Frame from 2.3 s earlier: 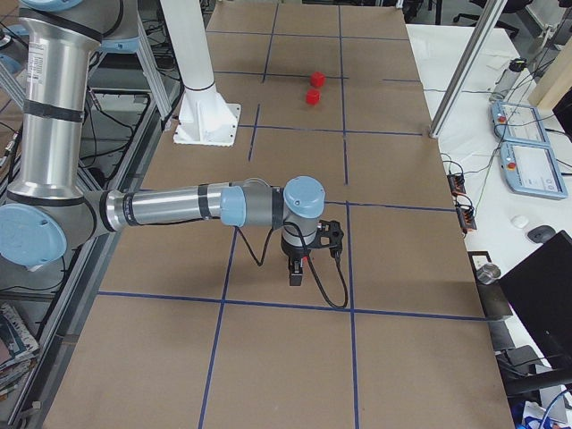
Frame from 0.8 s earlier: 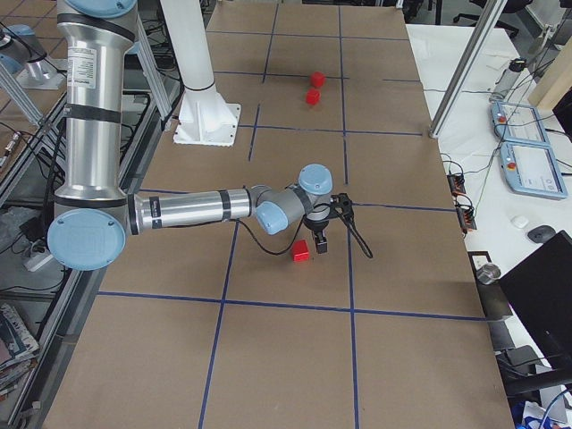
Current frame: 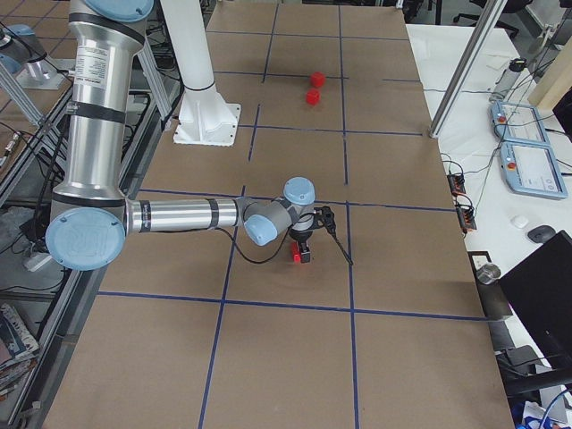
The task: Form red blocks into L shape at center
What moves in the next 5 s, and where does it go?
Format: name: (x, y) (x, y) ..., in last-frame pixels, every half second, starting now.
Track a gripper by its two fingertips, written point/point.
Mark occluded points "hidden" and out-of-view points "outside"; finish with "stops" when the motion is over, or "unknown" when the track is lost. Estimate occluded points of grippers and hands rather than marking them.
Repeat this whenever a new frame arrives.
red block: (300, 251) (300, 250) (302, 233) (308, 187) (314, 141) (309, 134) (304, 127) (302, 124) (302, 124) (302, 124) hidden
robot's left gripper: outside outside outside outside outside outside outside outside outside outside outside/(325, 2)
robot's right gripper: (298, 238)/(304, 261) (295, 244)/(300, 264) (302, 230)/(306, 242) (314, 174)/(317, 185) (312, 138)/(312, 147) (306, 122)/(304, 130) (302, 123)/(301, 130) (301, 122)/(300, 131) (305, 112)/(303, 126) (326, 109)/(325, 124) (353, 136)/(357, 152)

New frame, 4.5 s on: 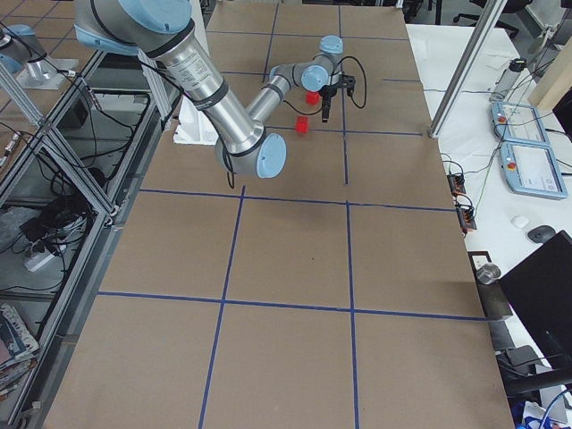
red block: (313, 97) (313, 97) (313, 97) (313, 97) (313, 97) (313, 97) (313, 97) (312, 98) (312, 98) (319, 107) (323, 115)
robot's left gripper: outside outside/(325, 2) (333, 23)/(325, 29) (329, 44)/(322, 50) (321, 68)/(314, 77) (317, 82)/(310, 93) (316, 87)/(309, 98) (315, 94)/(308, 103) (315, 98)/(311, 105) (318, 103)/(316, 110) (326, 116)/(325, 124)
robot's right gripper: (326, 109)/(325, 124) (353, 136)/(357, 152) (367, 192)/(379, 212) (335, 247)/(349, 274) (290, 257)/(296, 287) stops

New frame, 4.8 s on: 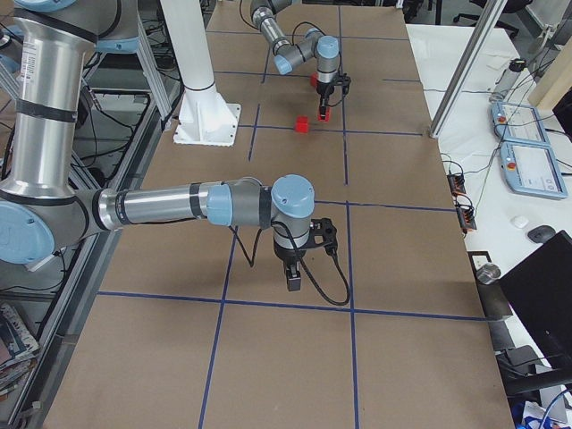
red block: (324, 114) (322, 119) (320, 124) (319, 124) (318, 124) (316, 125) (315, 126) (315, 126) stops
robot's left gripper: (325, 113)/(323, 120) (324, 120)/(323, 127) (321, 122)/(320, 130) (320, 122)/(319, 130) (320, 122)/(319, 130) (318, 123)/(317, 131) (317, 124)/(316, 131) (316, 124)/(315, 132) (315, 123)/(314, 131) stops

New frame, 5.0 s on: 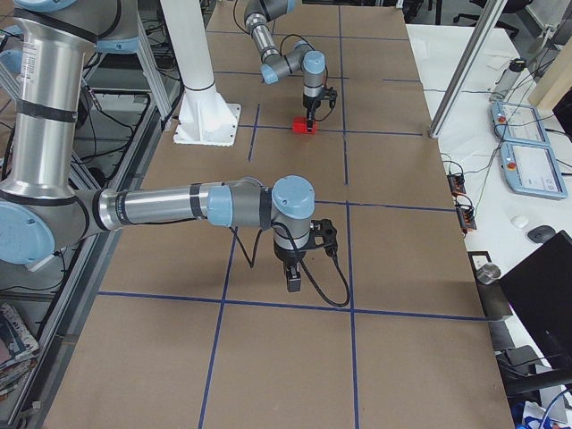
robot's left gripper: (312, 125)/(310, 133) (311, 124)/(310, 133) (313, 119)/(311, 131) (323, 100)/(318, 111) (331, 74)/(321, 83) (330, 67)/(319, 75) (328, 69)/(318, 78) (327, 71)/(317, 80) (324, 75)/(313, 83) (321, 78)/(313, 85) (321, 81)/(315, 86)

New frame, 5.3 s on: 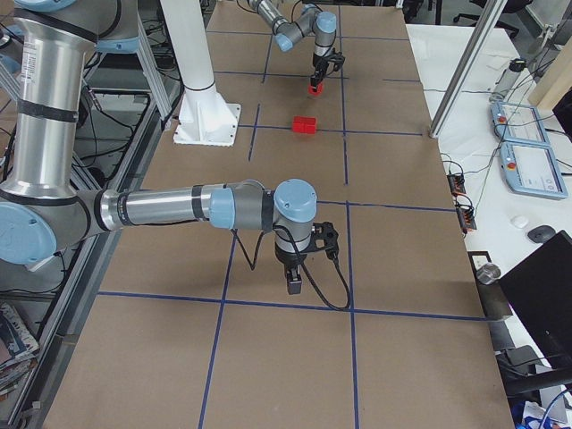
red block: (315, 88) (311, 101) (311, 105) (312, 106) (314, 107) (313, 108) (312, 110) (312, 111) stops
robot's left gripper: (319, 87)/(315, 93) (312, 100)/(310, 107) (316, 105)/(315, 112) (315, 103)/(318, 109) (311, 106)/(320, 110) (303, 112)/(313, 114) (307, 110)/(318, 112) (306, 111)/(316, 113) (305, 113)/(316, 114) stops

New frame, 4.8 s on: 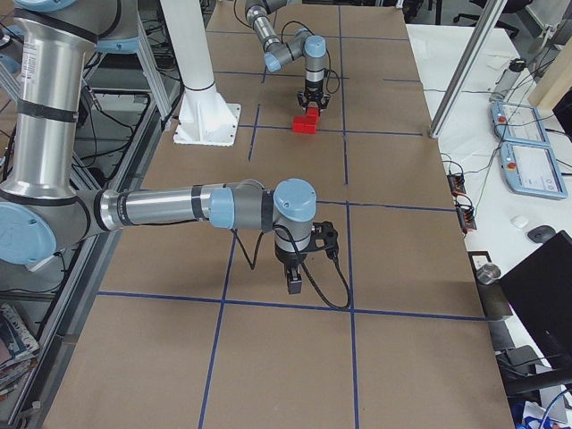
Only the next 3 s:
robot's left gripper: (308, 115)/(319, 116) (304, 114)/(321, 116) (307, 107)/(325, 110) (307, 90)/(323, 96) (304, 77)/(317, 84) (308, 61)/(314, 71) (320, 33)/(319, 44)

